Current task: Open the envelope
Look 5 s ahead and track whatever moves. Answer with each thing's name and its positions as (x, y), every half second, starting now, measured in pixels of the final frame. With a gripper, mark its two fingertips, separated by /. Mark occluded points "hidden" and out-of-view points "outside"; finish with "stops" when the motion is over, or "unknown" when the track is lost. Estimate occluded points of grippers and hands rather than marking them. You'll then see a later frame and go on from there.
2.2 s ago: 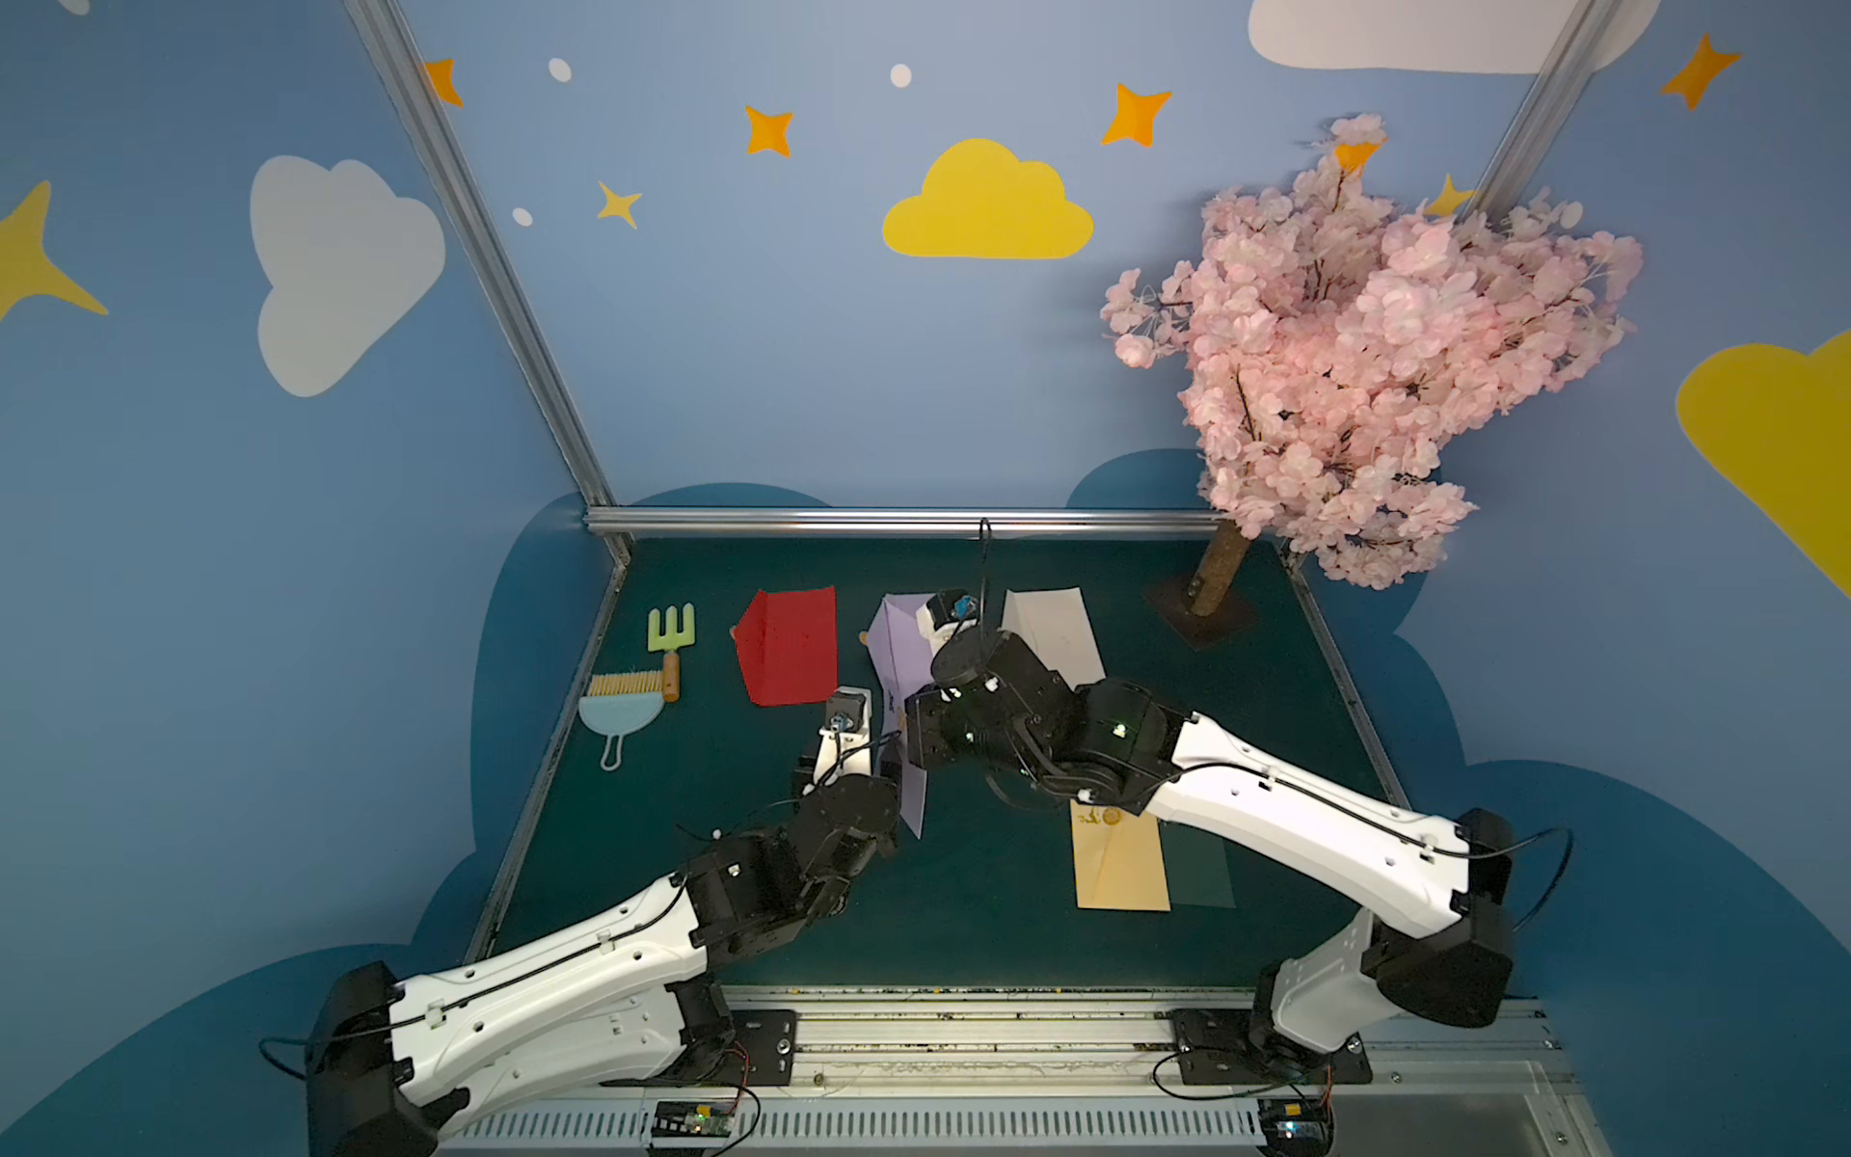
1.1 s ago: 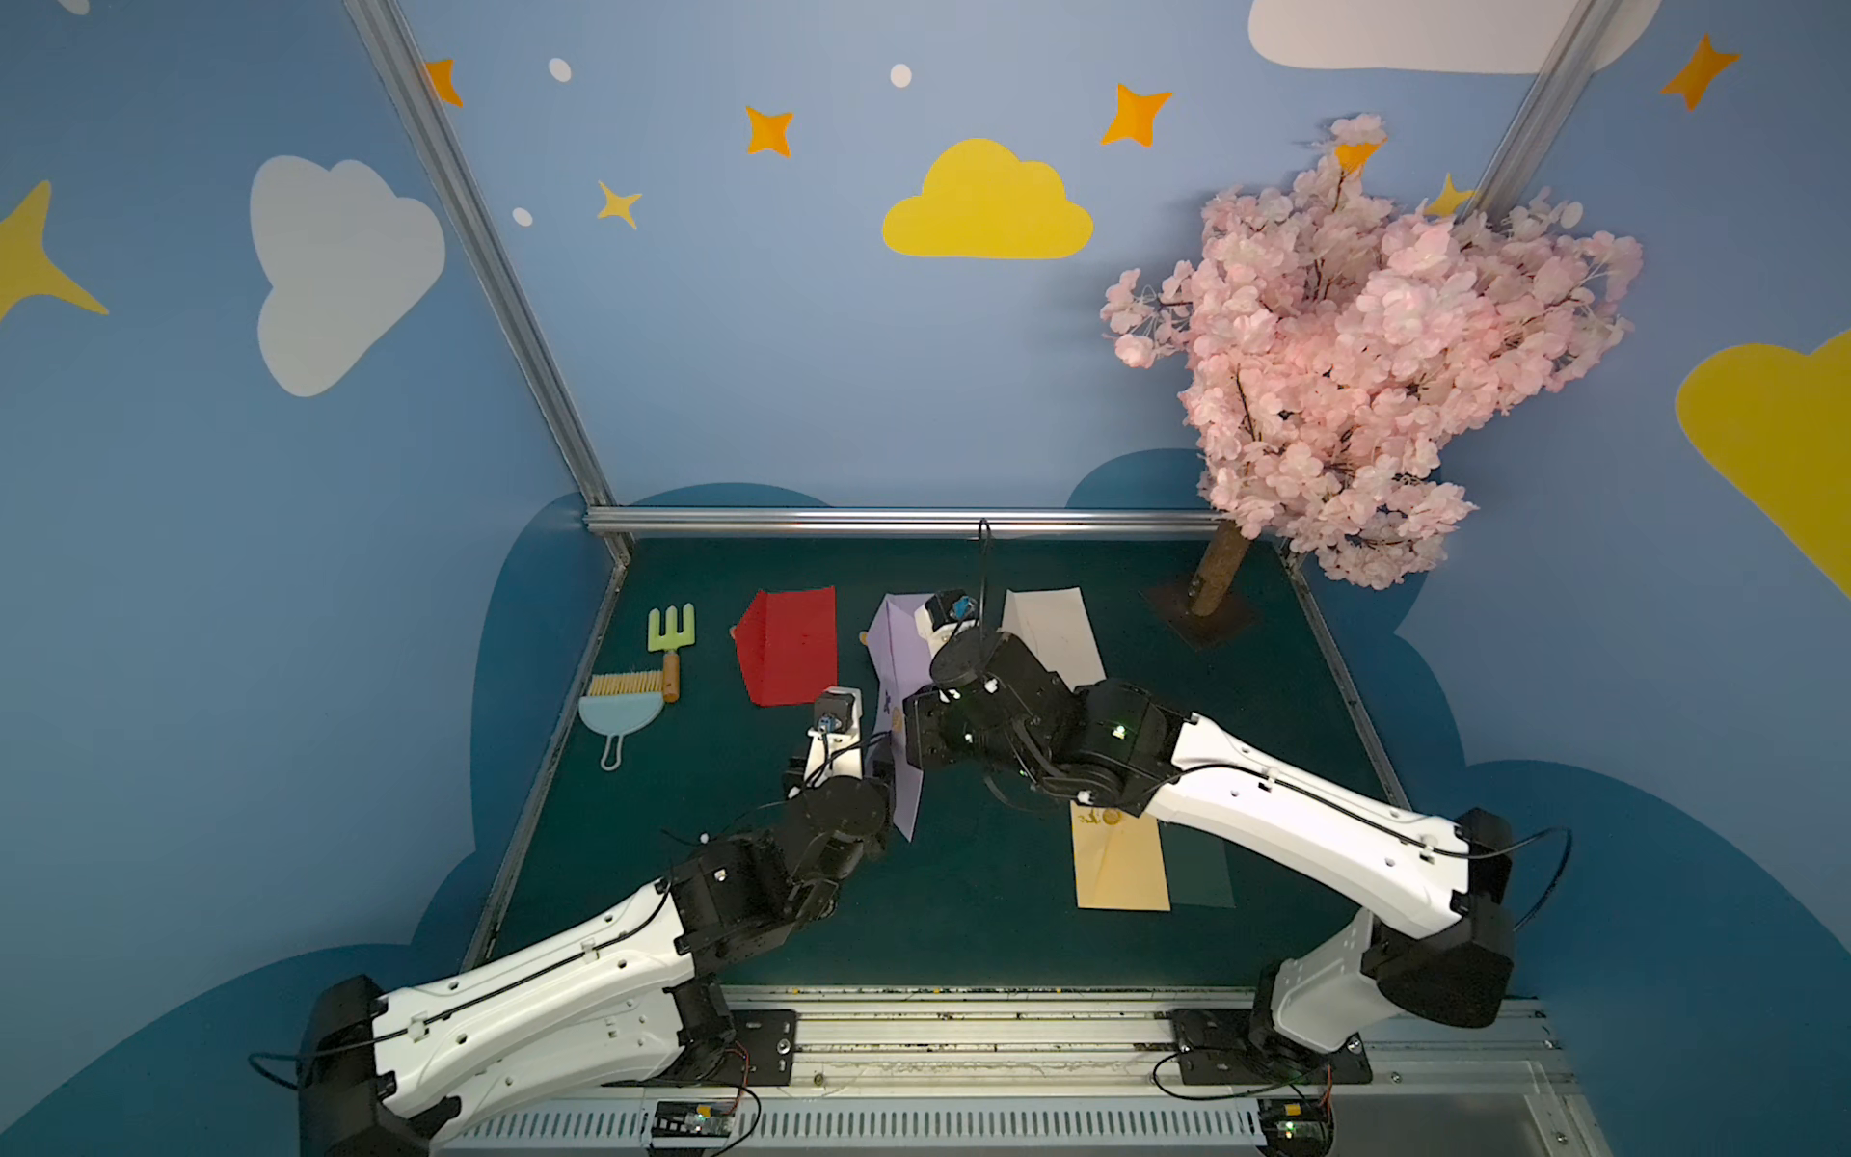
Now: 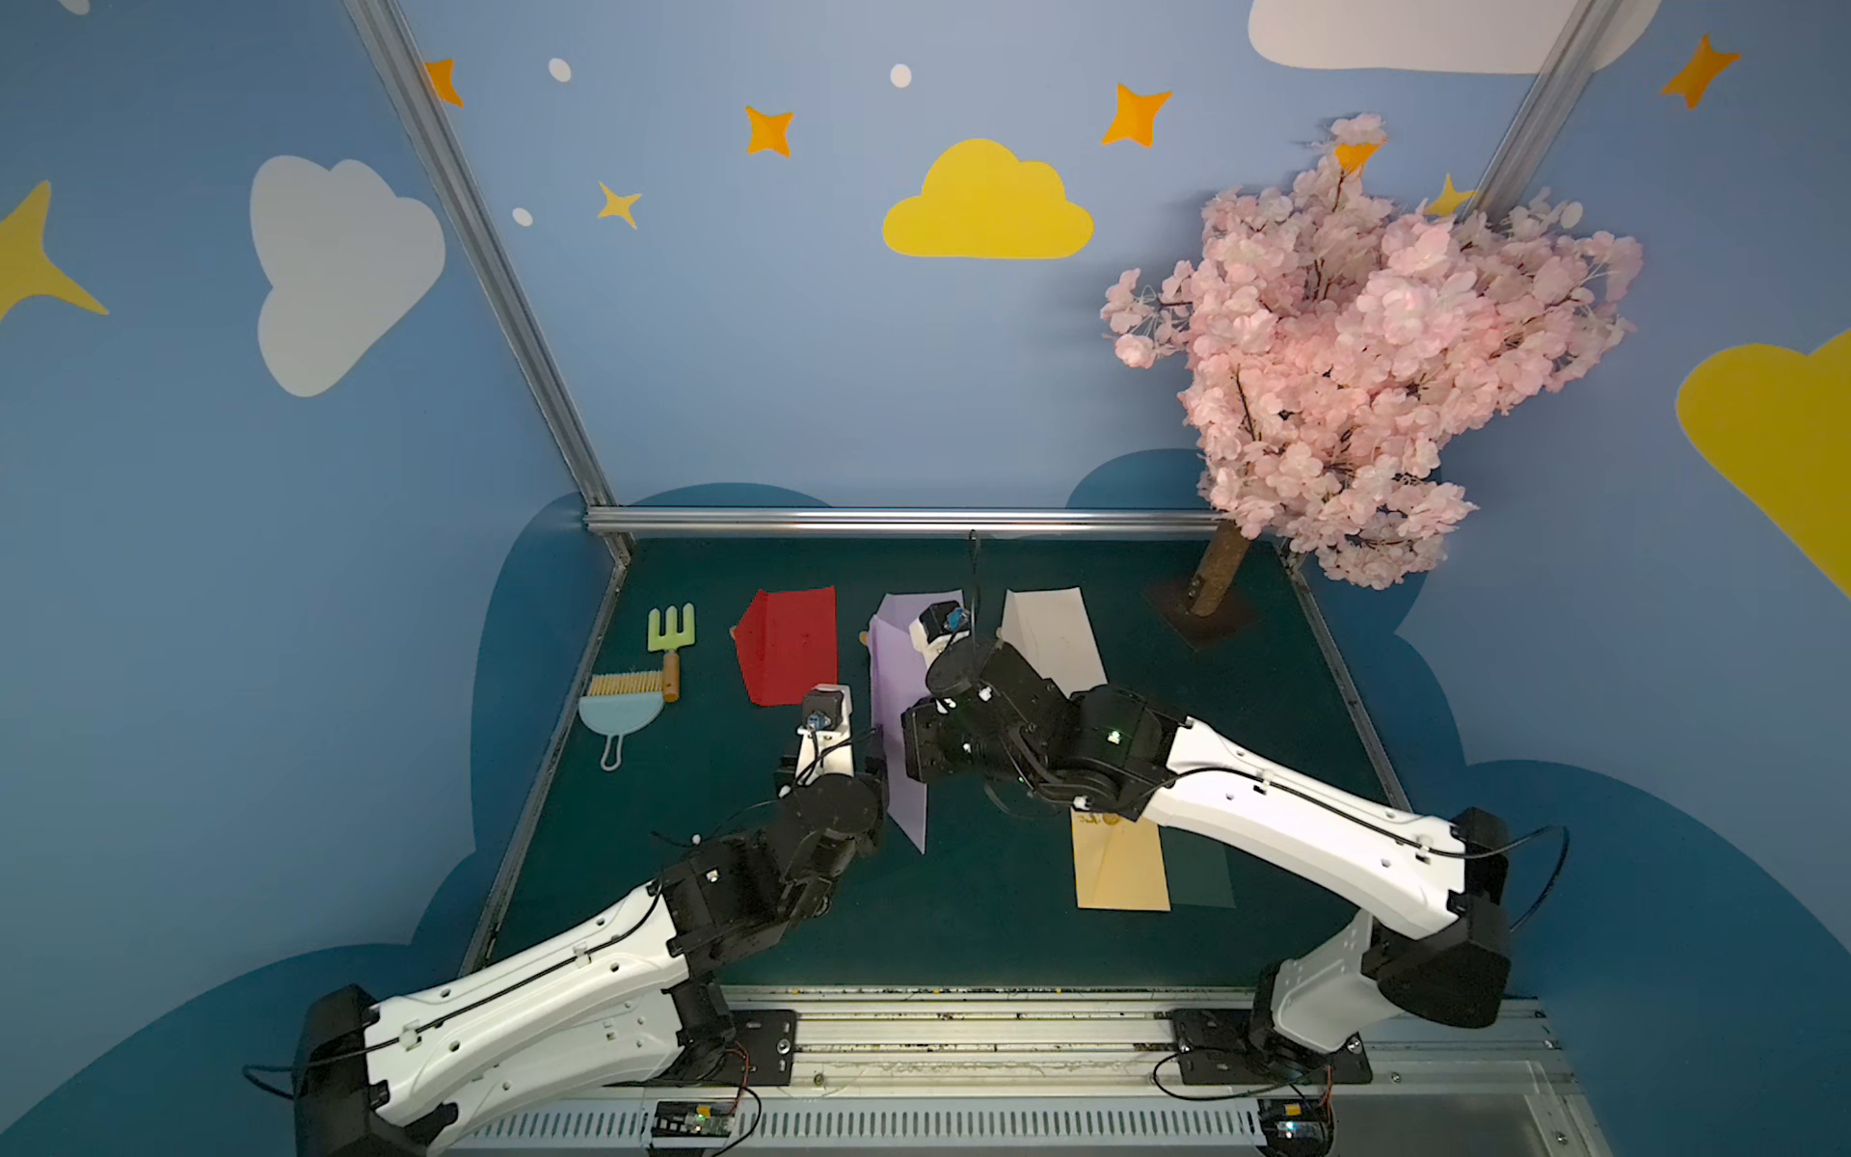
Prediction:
lavender envelope: (902, 729) (891, 743) (871, 778) (871, 781) (871, 749) (892, 727) (925, 708) (929, 743) (955, 736) (957, 726) (949, 722)
left gripper: (871, 738)/(882, 749) (827, 729)/(842, 743) (810, 740)/(824, 752) (802, 751)/(819, 766) (812, 766)/(832, 780) (797, 762)/(832, 776) (784, 765)/(832, 782) (842, 776)/(880, 809) (862, 781)/(888, 820) (865, 778)/(891, 813) (893, 787)/(901, 795)
right gripper: (902, 743)/(905, 749) (908, 740)/(911, 746) (882, 764)/(885, 769) (885, 766)/(888, 772) (880, 739)/(883, 745) (909, 715)/(912, 721) (961, 690)/(963, 696) (967, 717)/(970, 723) (996, 716)/(999, 721) (1001, 703)/(1004, 709) (994, 698)/(997, 703)

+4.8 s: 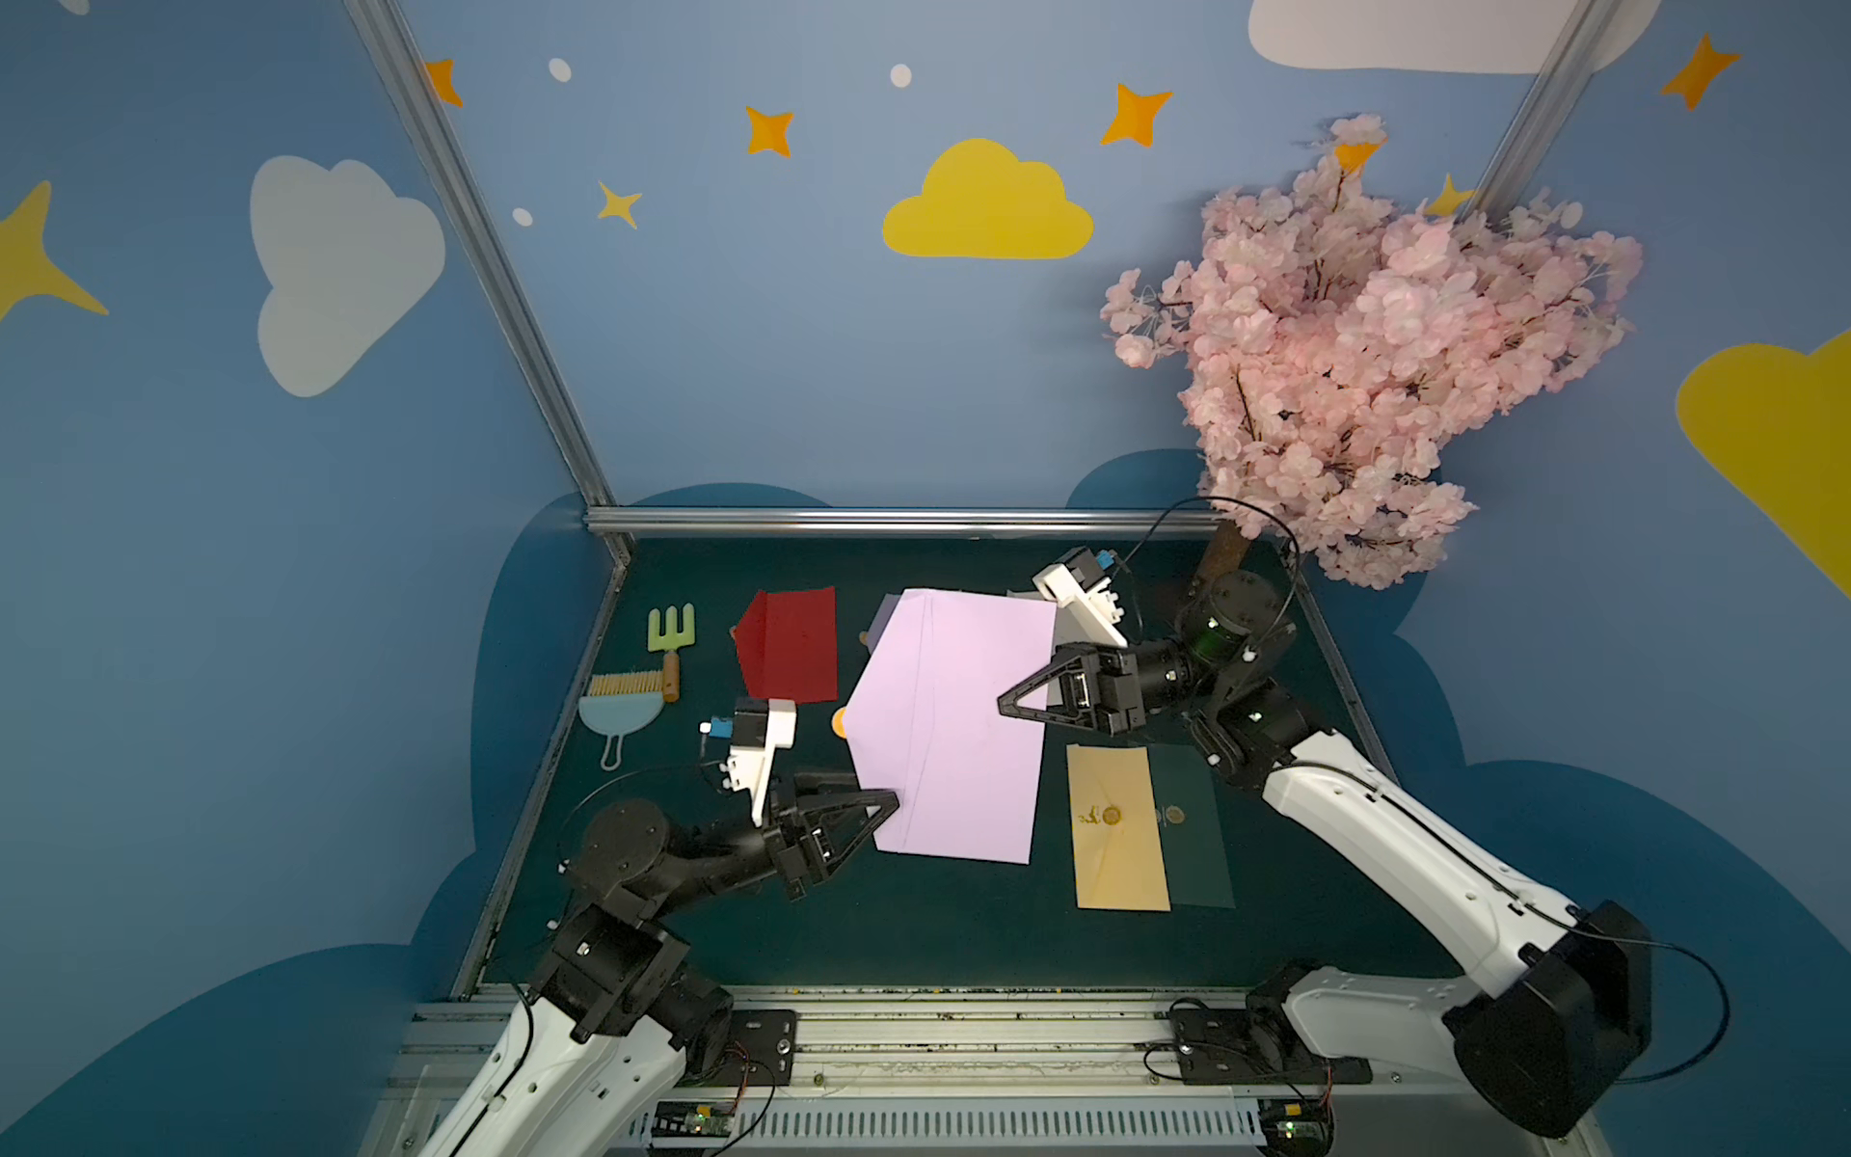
lavender envelope: (952, 723) (946, 720) (926, 717) (895, 716) (887, 713) (893, 709) (888, 711) (877, 698) (865, 684) (781, 729) (746, 778)
left gripper: (888, 790)/(899, 798) (899, 784)/(902, 790) (887, 782)/(890, 788) (869, 776)/(874, 782) (859, 766)/(862, 771) (856, 758)/(856, 764) (856, 761)/(856, 766) (820, 752)/(836, 765) (782, 743)/(815, 764) (772, 755)/(814, 783) (776, 773)/(818, 805)
right gripper: (998, 700)/(1001, 706) (989, 694)/(992, 700) (985, 691)/(990, 696) (987, 683)/(994, 691) (983, 689)/(991, 698) (970, 698)/(978, 706) (936, 684)/(940, 690) (921, 668)/(924, 674) (906, 652)/(909, 658) (822, 697)/(825, 703) (778, 751)/(781, 756)

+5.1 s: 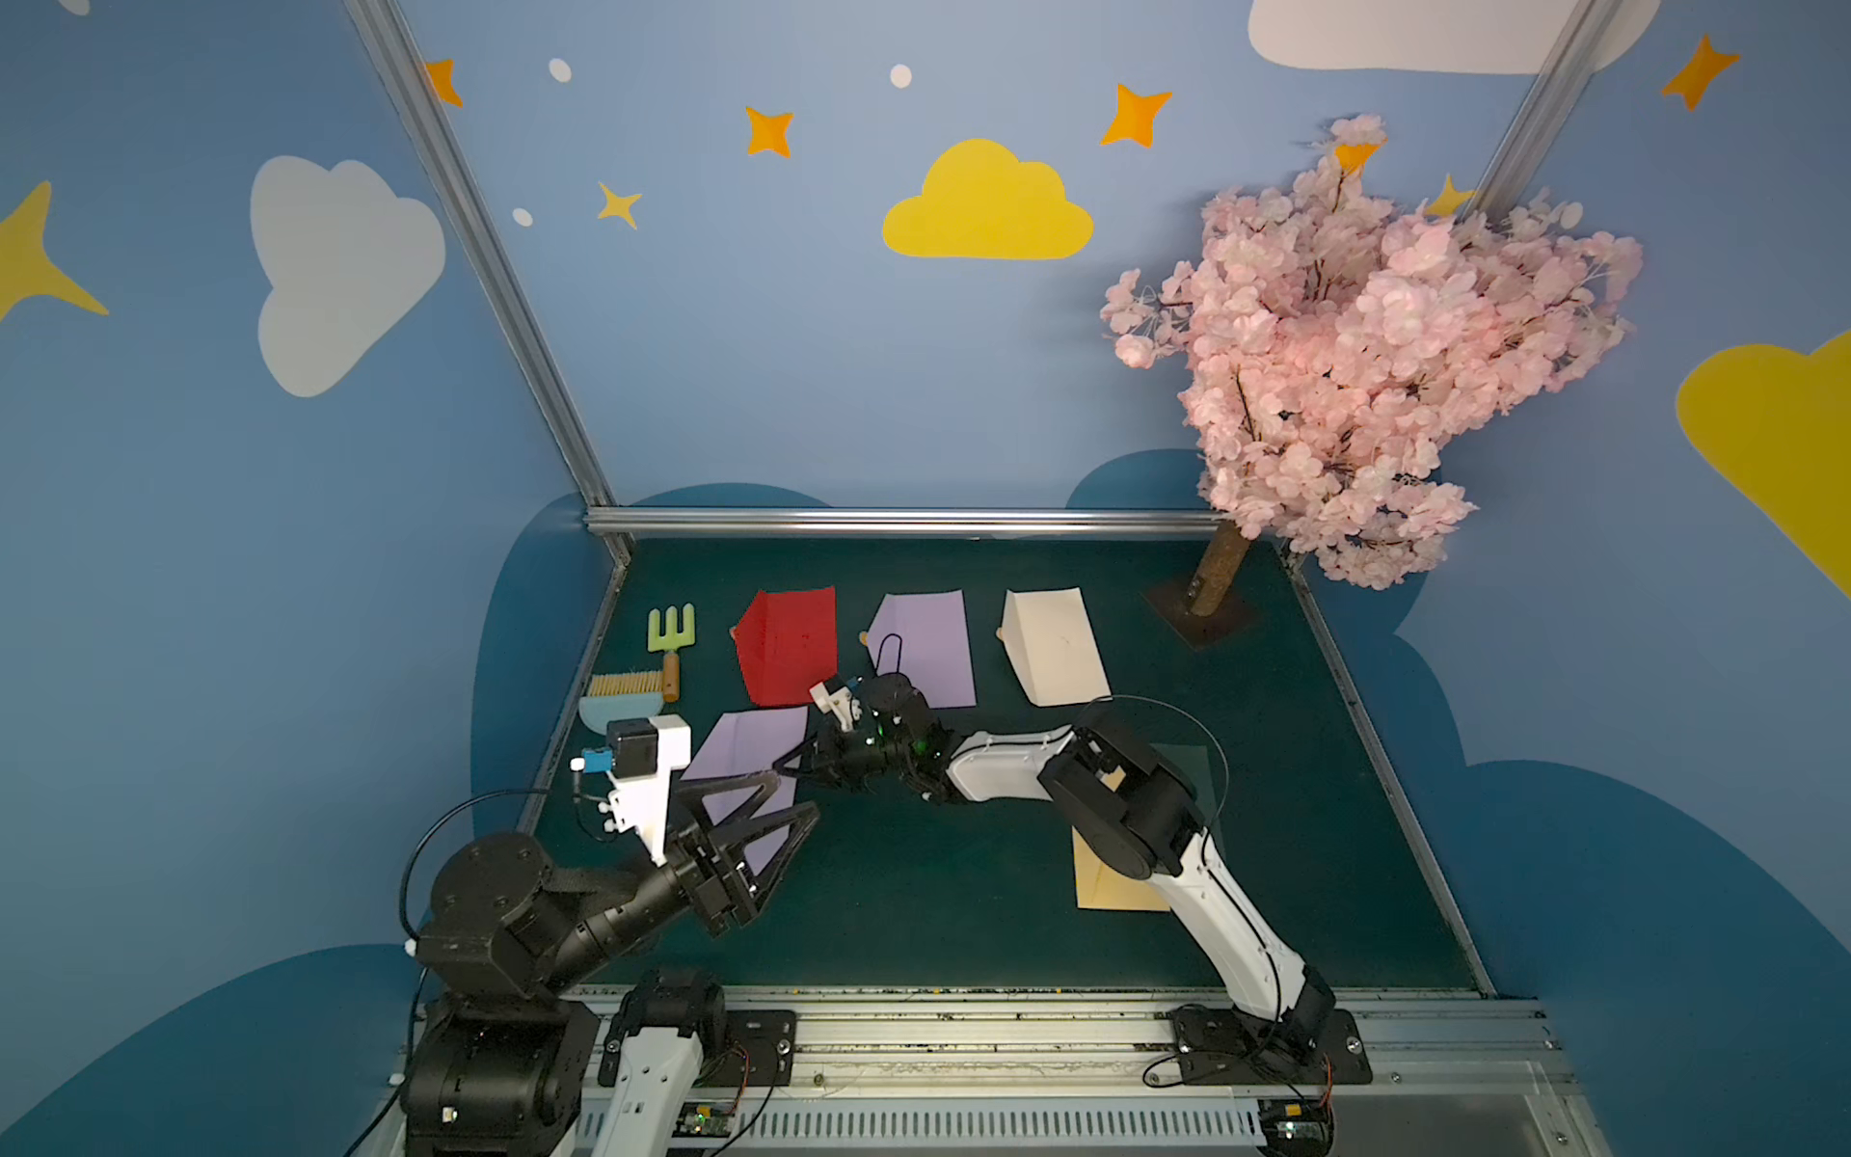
left gripper: (778, 778)/(819, 810) (778, 788)/(819, 823) (781, 792)/(821, 824) (781, 790)/(821, 824) (781, 790)/(821, 824) (784, 790)/(824, 824) (784, 790)/(824, 824) (788, 767)/(830, 794) (812, 719)/(851, 733) (882, 720)/(911, 732) (972, 755)/(991, 772)
right gripper: (772, 764)/(775, 769) (777, 771)/(780, 777) (773, 770)/(776, 776) (787, 767)/(790, 772) (792, 767)/(795, 775) (787, 767)/(790, 772) (786, 756)/(794, 768) (834, 699)/(845, 713) (962, 665)/(974, 685) (1089, 757)/(1102, 779) (1124, 809)/(1139, 824)

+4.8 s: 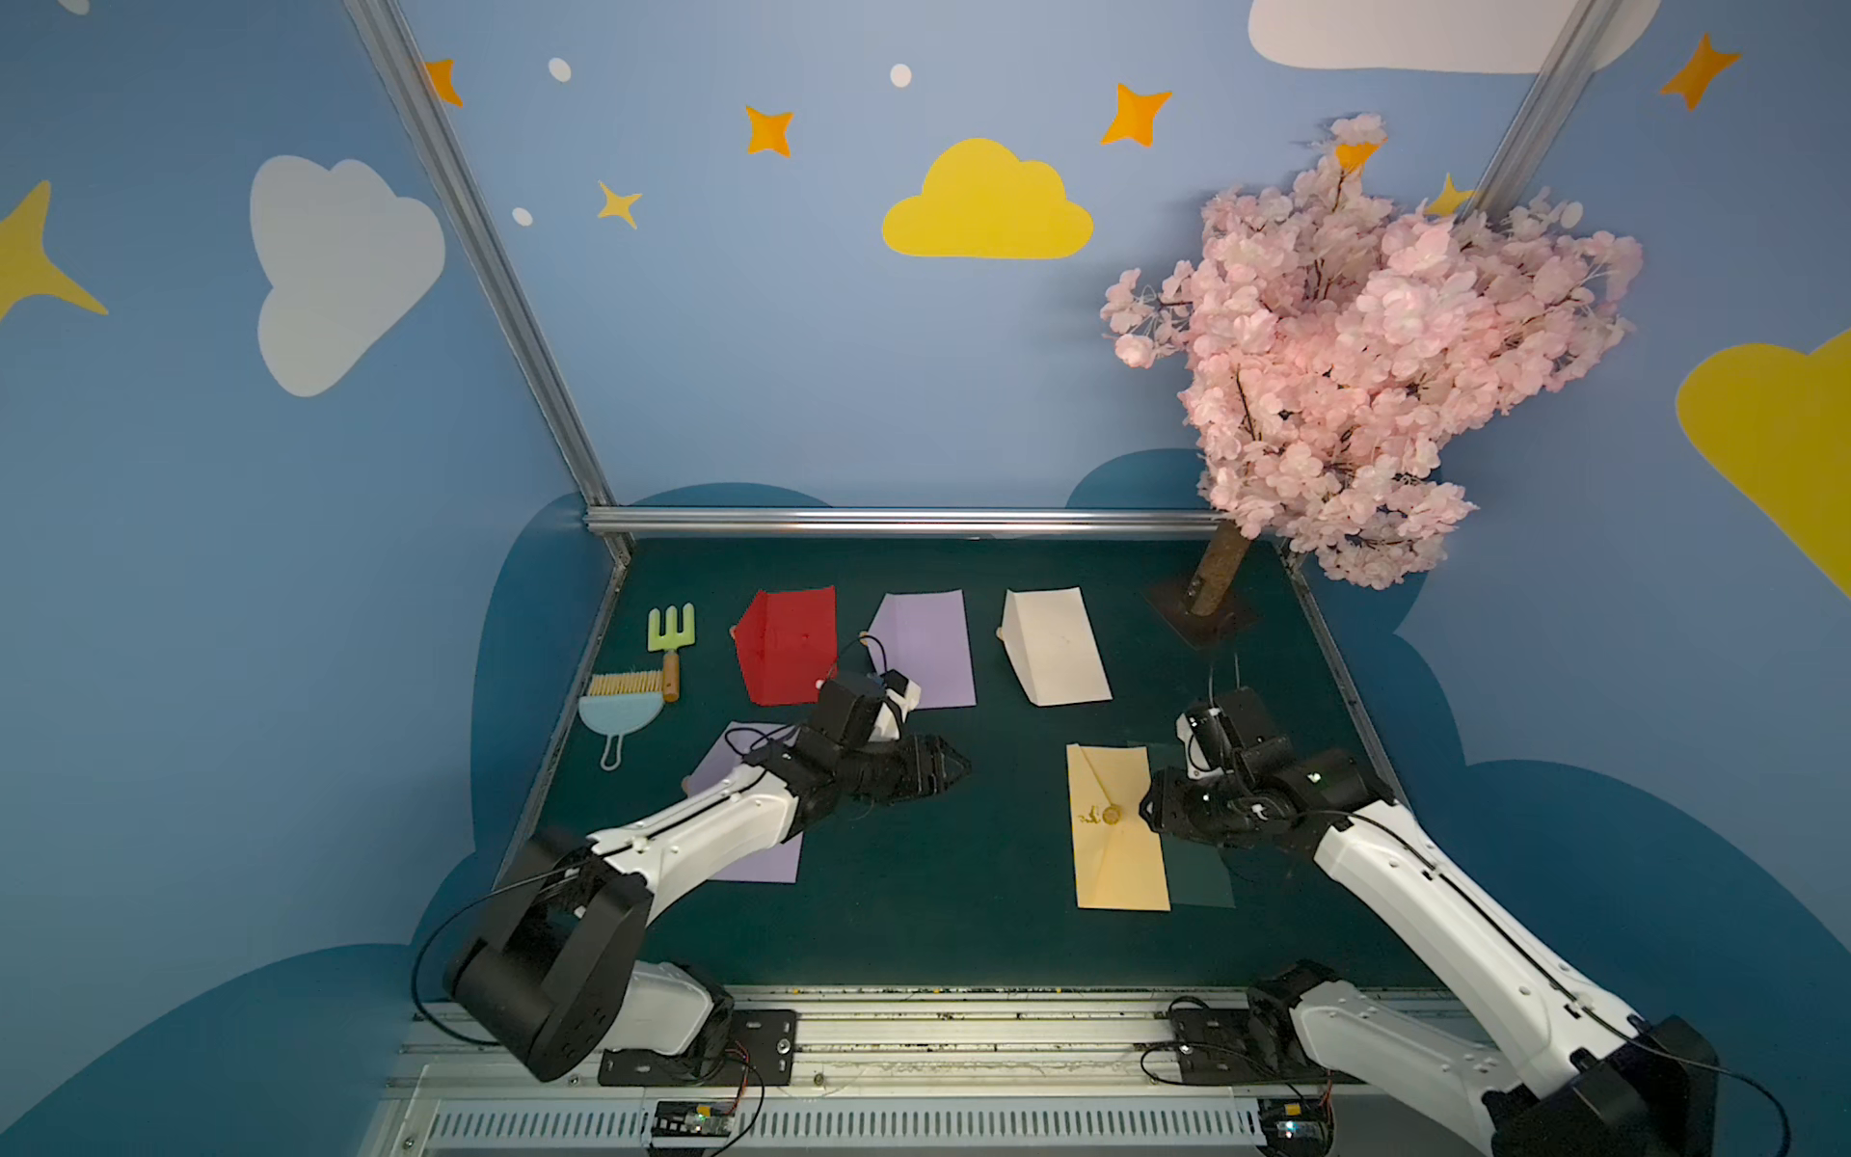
yellow envelope with gold seal: (1116, 827) (1116, 827) (1116, 827) (1116, 827) (1116, 827) (1116, 827) (1116, 827) (1116, 827) (1111, 826) (1073, 821) (1039, 819)
dark green envelope: (1180, 824) (1180, 824) (1180, 824) (1180, 824) (1180, 824) (1180, 824) (1180, 824) (1180, 824) (1180, 824) (1157, 819) (1131, 814)
left gripper: (952, 749)/(972, 767) (1004, 764)/(1021, 781) (1013, 765)/(1030, 782) (1021, 766)/(1039, 783) (1028, 767)/(1045, 784) (1030, 767)/(1047, 784) (1030, 767)/(1047, 784) (1030, 767)/(1047, 784) (1030, 767)/(1047, 784) (1037, 773)/(1047, 787) (1039, 782)/(1044, 793)
right gripper: (1139, 804)/(1154, 824) (1102, 816)/(1116, 824) (1103, 817)/(1115, 825) (1104, 818)/(1114, 827) (1090, 817)/(1099, 826) (1080, 812)/(1089, 821) (1111, 804)/(1120, 814) (1142, 795)/(1151, 807) (1128, 799)/(1134, 805) (1091, 800)/(1097, 806) (1059, 798)/(1065, 805)

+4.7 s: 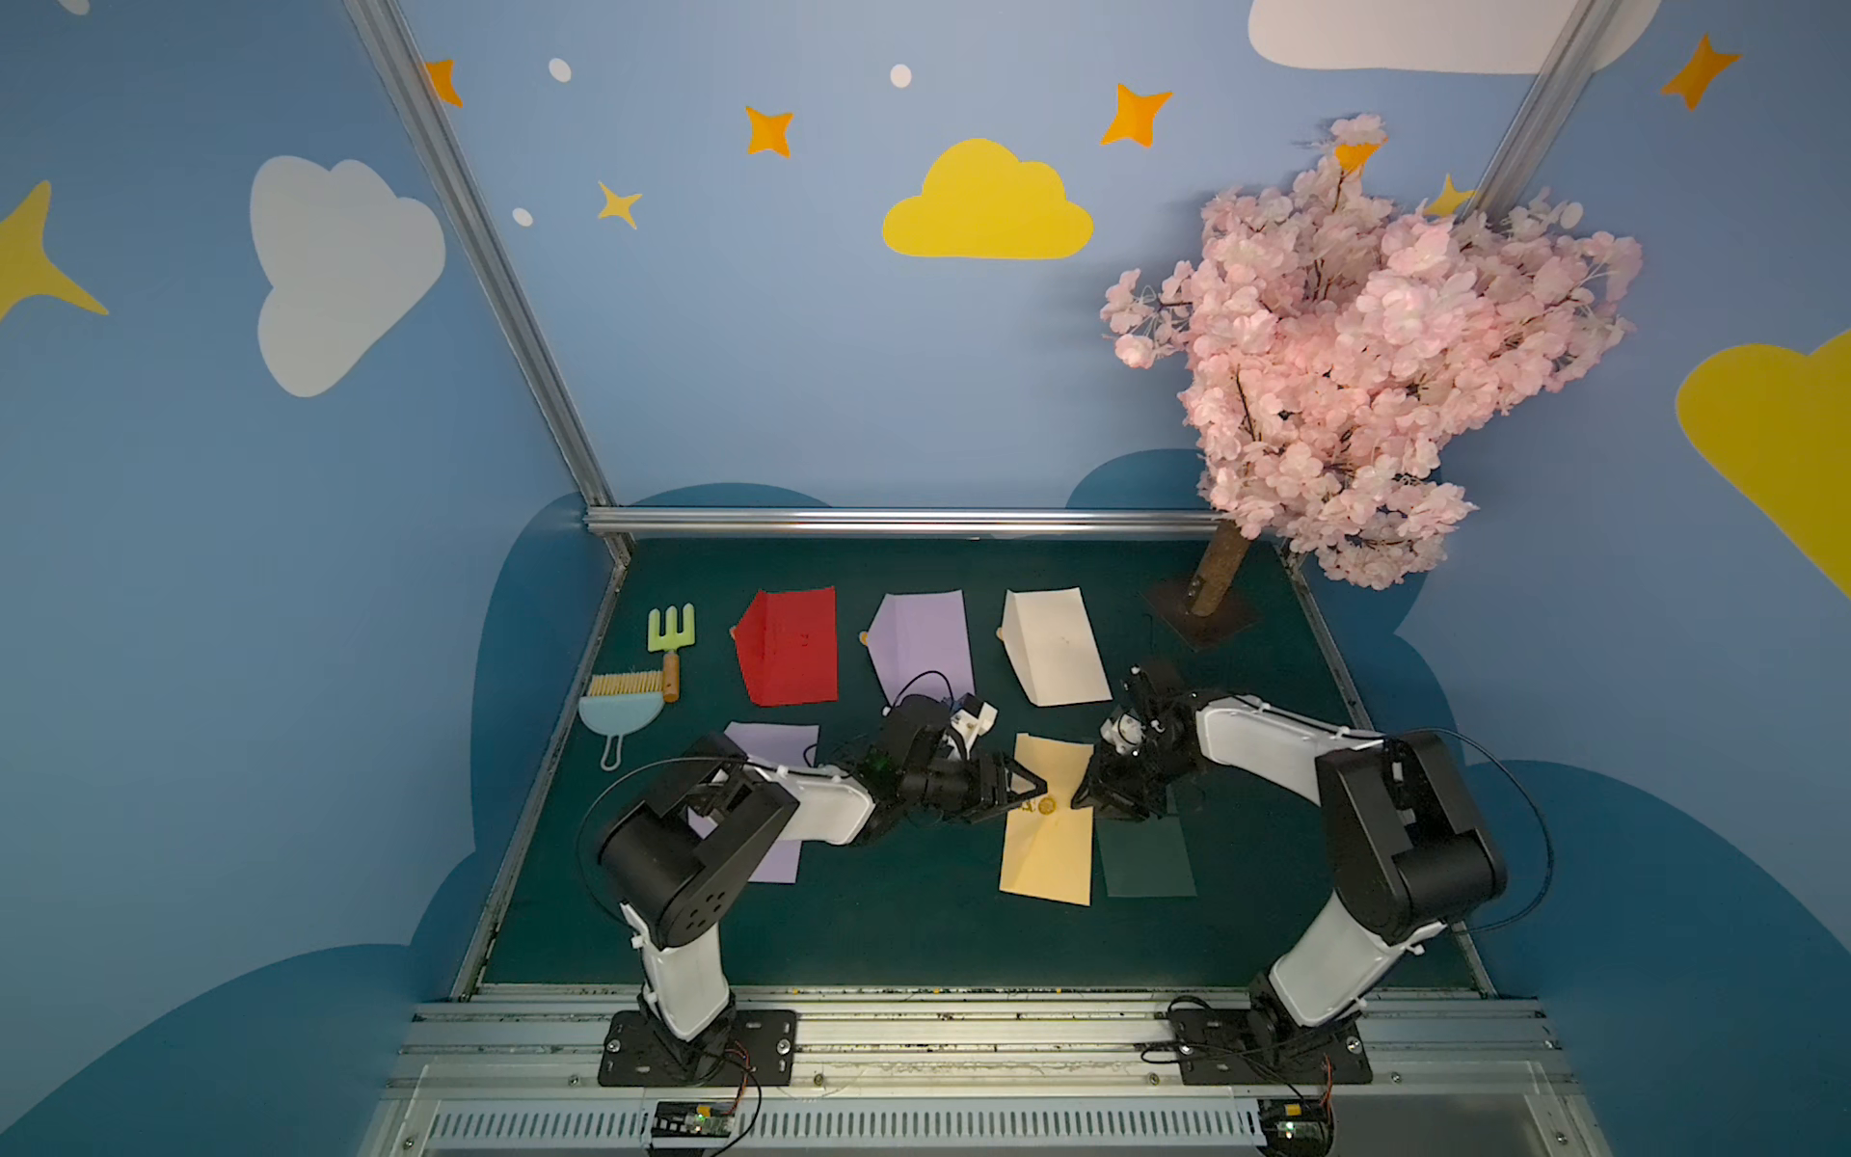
right gripper: (1070, 801)/(1076, 807) (1052, 796)/(1058, 804) (1038, 793)/(1045, 801) (1046, 793)/(1055, 802) (1074, 798)/(1082, 806) (1050, 812)/(1058, 817) (1047, 816)/(1056, 821) (1076, 803)/(1084, 809) (1032, 799)/(1039, 805) (1016, 806)/(1022, 812) (1015, 813)/(1021, 819)

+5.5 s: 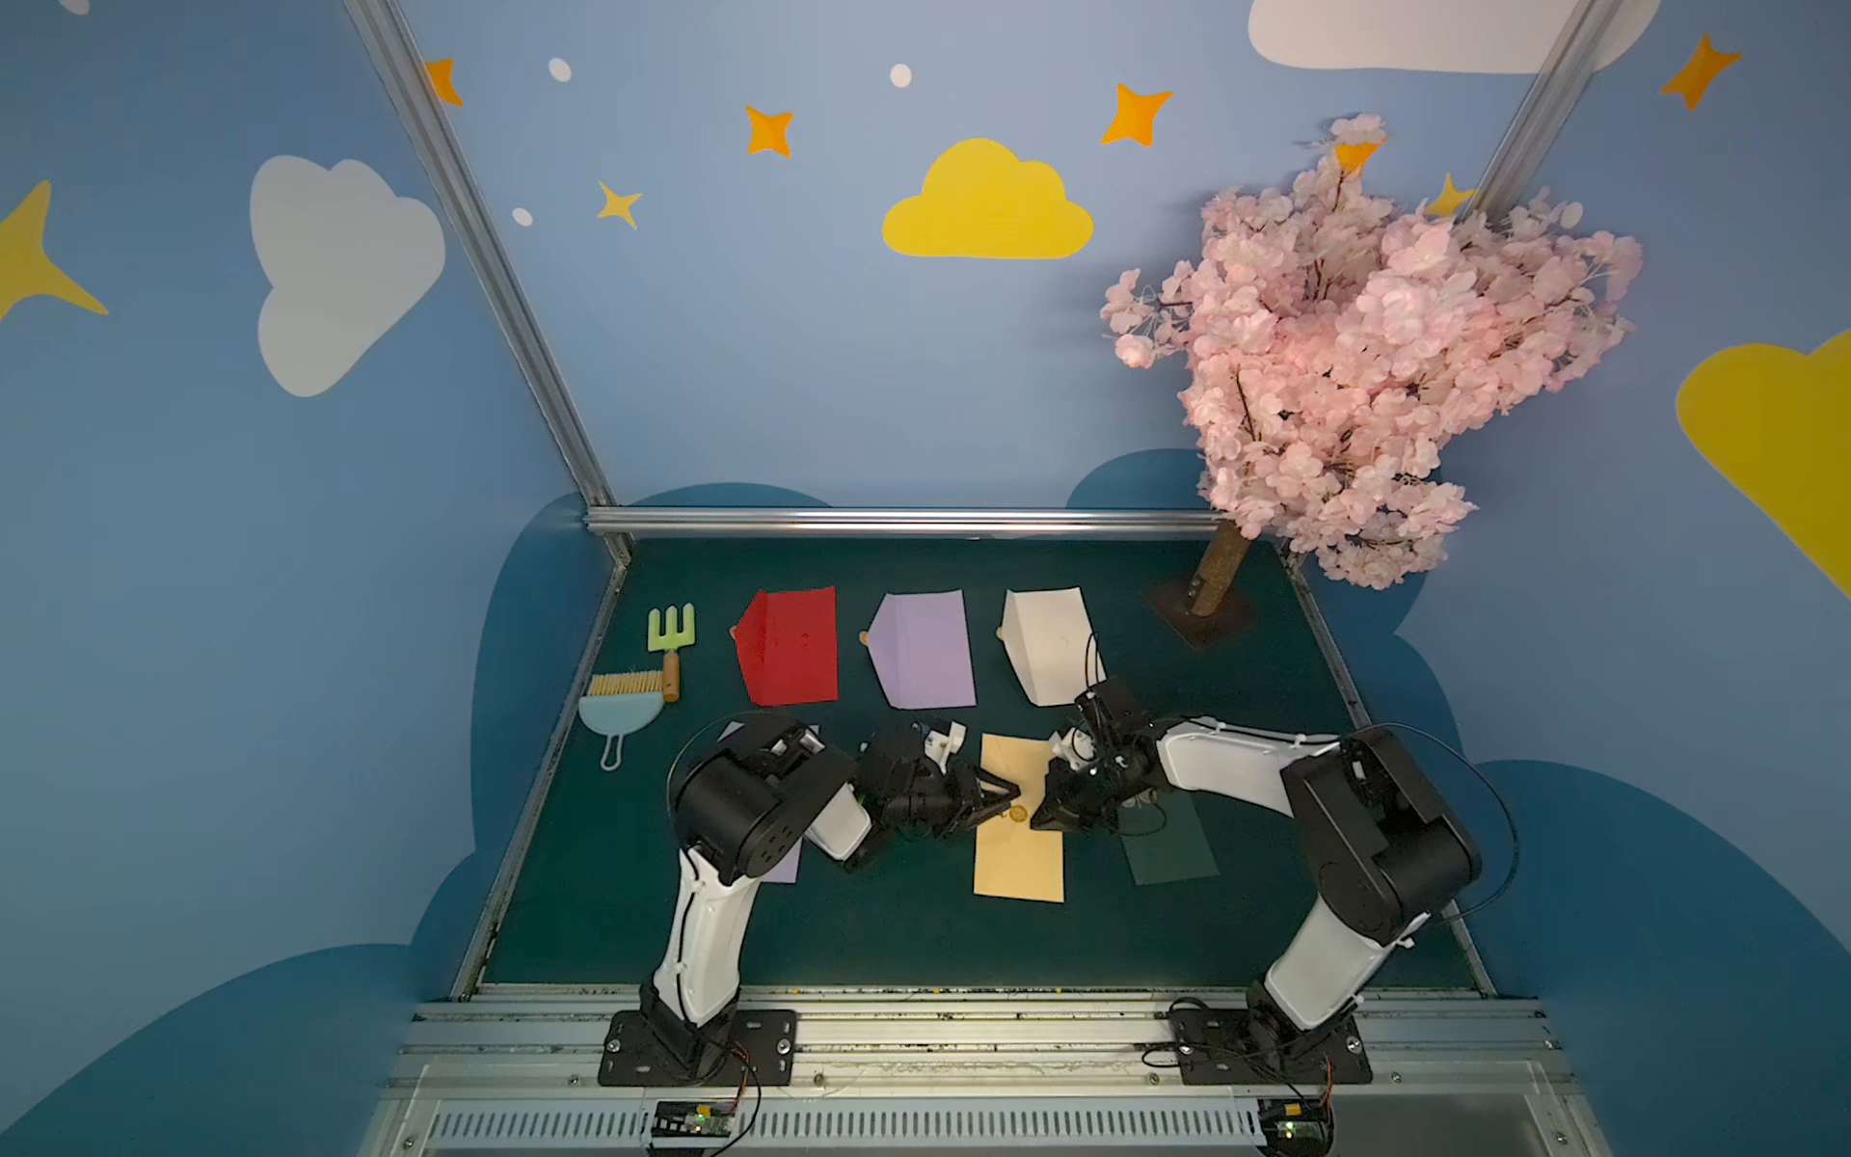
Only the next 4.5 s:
yellow envelope with gold seal: (1018, 819) (1018, 819) (1019, 818) (1021, 816) (1021, 816) (1014, 818) (1000, 821) (1008, 795) (1002, 793) (989, 793)
left gripper: (1021, 790)/(1021, 795) (1021, 790)/(1021, 795) (1019, 788)/(1019, 794) (1011, 794)/(1011, 800) (1007, 793)/(1007, 799) (1006, 793)/(1006, 798) (1004, 793)/(1004, 798) (975, 770)/(975, 776) (948, 757)/(948, 763) (943, 767)/(943, 772)
right gripper: (1030, 821)/(1038, 827) (1047, 755)/(1056, 764) (1050, 751)/(1059, 760) (1052, 737)/(1061, 746) (1039, 737)/(1045, 746) (1026, 765)/(1032, 772) (1019, 777)/(1022, 783) (1021, 748)/(1023, 753) (1018, 739)/(1021, 745) (1006, 738)/(1009, 743)

